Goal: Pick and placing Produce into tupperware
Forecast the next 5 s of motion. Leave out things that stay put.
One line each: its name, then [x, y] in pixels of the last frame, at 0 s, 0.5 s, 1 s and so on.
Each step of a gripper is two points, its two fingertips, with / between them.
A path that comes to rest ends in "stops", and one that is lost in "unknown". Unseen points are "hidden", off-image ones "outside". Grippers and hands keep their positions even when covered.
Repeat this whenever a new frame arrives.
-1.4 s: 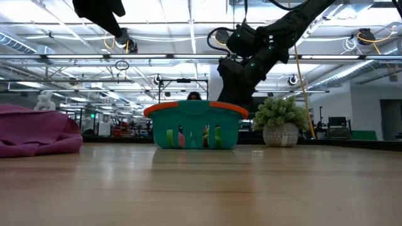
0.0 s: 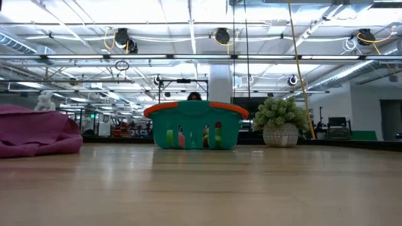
robot's left gripper: outside [75, 32]/[68, 6] [125, 55]/[123, 38] [103, 45]/[91, 22] [108, 59]/[102, 41] [115, 73]/[111, 58] [115, 80]/[112, 66] stops
robot's right gripper: outside outside [289, 14]/[280, 27] outside/[315, 10] [333, 14]/[315, 28] [318, 35]/[304, 46] [322, 46]/[307, 56] [323, 47]/[308, 60] stops

